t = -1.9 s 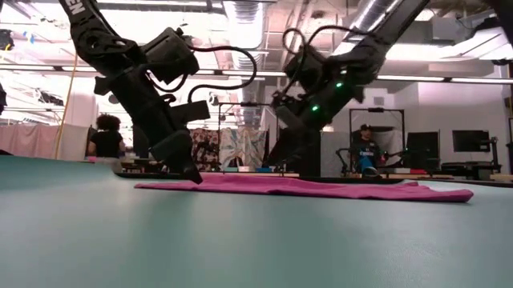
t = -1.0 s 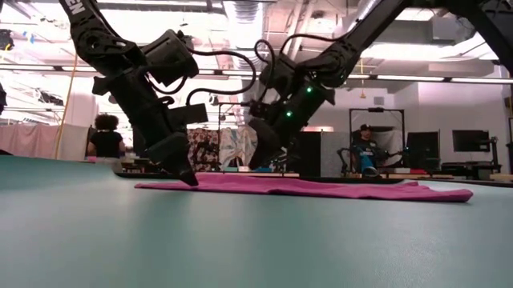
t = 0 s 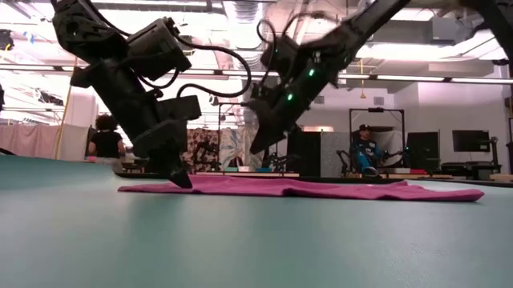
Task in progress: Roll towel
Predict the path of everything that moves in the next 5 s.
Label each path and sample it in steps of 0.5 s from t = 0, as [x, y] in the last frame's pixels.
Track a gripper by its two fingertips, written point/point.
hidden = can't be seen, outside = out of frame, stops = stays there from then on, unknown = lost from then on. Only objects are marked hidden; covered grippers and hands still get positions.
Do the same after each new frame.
pink towel: [300, 189] [289, 190] [289, 190] [265, 200] [242, 210] [231, 213] [228, 212] [225, 210] [251, 210] [286, 208] [289, 207]
left gripper: [187, 189]/[192, 187] [167, 70]/[173, 67] [207, 142]/[212, 139] [191, 162]/[199, 160] [176, 182]/[186, 180] [185, 187]/[194, 185] [209, 182]/[216, 179] [233, 177]/[238, 174] [235, 184]/[240, 182] [225, 188]/[231, 186] [212, 164]/[217, 160]
right gripper: [254, 154]/[250, 151] [297, 189]/[291, 185] [277, 166]/[272, 162] [303, 170]/[298, 167] [330, 174]/[324, 171] [331, 175]/[324, 172] [314, 174]/[308, 170] [297, 172]/[292, 168] [330, 189]/[324, 185] [343, 194]/[337, 191] [349, 185]/[343, 181]

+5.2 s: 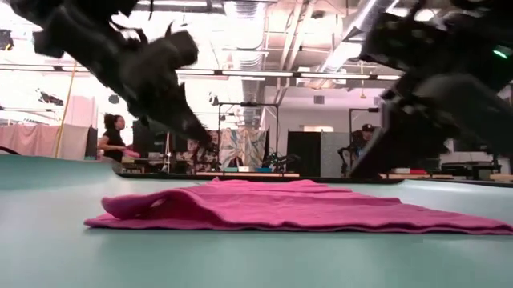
pink towel: [281, 208] [280, 208] [271, 209] [258, 210] [258, 210] [259, 210] [255, 211] [244, 213] stops
left gripper: [207, 147]/[212, 143] [171, 178]/[178, 174] [135, 198]/[144, 193] [108, 191]/[118, 185] [96, 184]/[106, 177] [95, 202]/[107, 195] [99, 205]/[111, 198] [84, 178]/[95, 171] [48, 176]/[81, 162] [11, 174]/[67, 152] [4, 214]/[83, 180]
right gripper: [355, 180]/[350, 175] [363, 185]/[356, 180] [365, 167]/[357, 160] [366, 142]/[358, 134] [385, 170]/[377, 161] [405, 200]/[395, 190] [399, 195]/[390, 185] [384, 173]/[376, 164] [416, 150]/[384, 145] [449, 128]/[393, 126] [486, 270]/[375, 225]

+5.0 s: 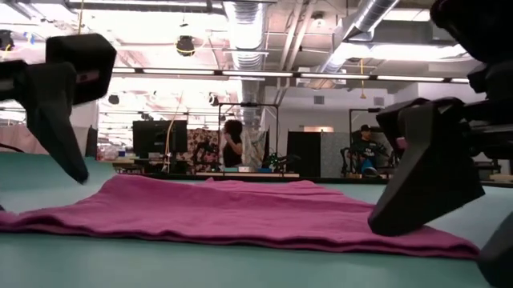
pink towel: [243, 214] [236, 214] [228, 214] [227, 214] [229, 213] [228, 210] [236, 205] [263, 184] [268, 175] [270, 158] [279, 174]
left gripper: [4, 214]/[83, 180] [6, 208]/[94, 185] [0, 220]/[30, 191] [0, 225]/[46, 205] [9, 227]/[41, 216] [18, 226]/[42, 218] [56, 219]/[73, 211] [83, 148]/[98, 140] [120, 106]/[130, 96] [118, 116]/[128, 106] [140, 153]/[148, 145]
right gripper: [486, 270]/[375, 225] [455, 252]/[377, 220] [450, 250]/[374, 219] [444, 244]/[374, 219] [439, 241]/[374, 218] [402, 230]/[380, 215] [382, 227]/[378, 212] [402, 151]/[396, 140] [385, 137]/[379, 127] [382, 96]/[374, 89] [379, 134]/[372, 128]

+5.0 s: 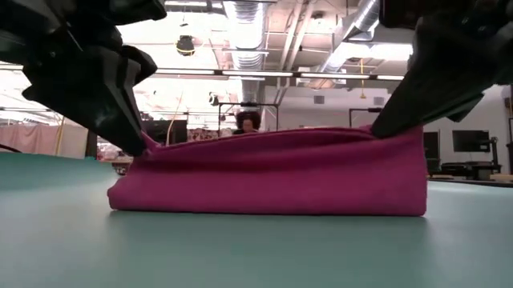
pink towel: [279, 174] [272, 190] [265, 193] [261, 190] [259, 190] [266, 195] [270, 199] [268, 200] [266, 200] [264, 200] [261, 199]
left gripper: [140, 153]/[148, 145] [142, 167]/[149, 158] [144, 161]/[151, 152] [156, 121]/[164, 113] [175, 130]/[182, 124] [160, 185]/[167, 180] [153, 191]/[161, 187] [143, 194]/[151, 190] [138, 195]/[147, 191] [136, 196]/[145, 191] [115, 180]/[125, 173]
right gripper: [379, 134]/[372, 128] [381, 183]/[375, 178] [383, 205]/[376, 200] [383, 205]/[376, 200] [383, 205]/[376, 200] [381, 188]/[374, 183] [376, 122]/[366, 116] [393, 133]/[367, 128] [400, 188]/[364, 170] [391, 218]/[373, 196] [380, 212]/[378, 198]

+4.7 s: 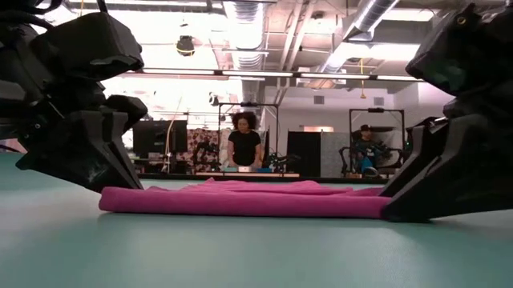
pink towel: [263, 200] [260, 198] [260, 199] [261, 199] [266, 196] [277, 180] [282, 181] [286, 193] [289, 193] [288, 191] [294, 193]
left gripper: [135, 196]/[144, 191] [102, 170]/[111, 162] [119, 188]/[132, 177] [137, 206]/[152, 192] [140, 190]/[147, 178] [150, 159]/[156, 151] [169, 164]/[176, 156] [171, 178]/[179, 171] [163, 171]/[171, 164] [162, 141]/[169, 133] [160, 117]/[168, 108]
right gripper: [386, 215]/[380, 197] [376, 210]/[377, 199] [375, 210]/[376, 199] [374, 210]/[375, 199] [379, 214]/[377, 203] [384, 174]/[379, 165] [382, 172]/[375, 166] [386, 201]/[378, 196] [393, 203]/[385, 199] [414, 195]/[408, 190] [459, 174]/[456, 166]

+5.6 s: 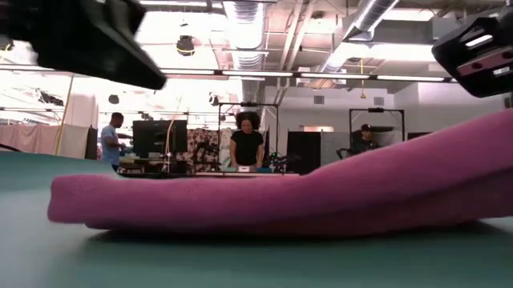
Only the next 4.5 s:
pink towel: [301, 196] [309, 200] [313, 200] [314, 196] [314, 190] [322, 190] stops
left gripper: [158, 88]/[166, 79] [199, 124]/[207, 115] [201, 189]/[213, 182] [188, 206]/[202, 200] [177, 208]/[193, 201] [158, 213]/[174, 205] [149, 171]/[163, 163] [146, 99]/[157, 91] [151, 55]/[161, 45] [195, 128]/[208, 119]
right gripper: [511, 148]/[511, 138] [511, 158]/[506, 149] [511, 161]/[509, 151] [488, 173]/[482, 164] [456, 192]/[445, 184] [469, 201]/[456, 194] [469, 204]/[456, 198] [460, 203]/[448, 197] [454, 202]/[442, 197] [452, 202]/[440, 196]

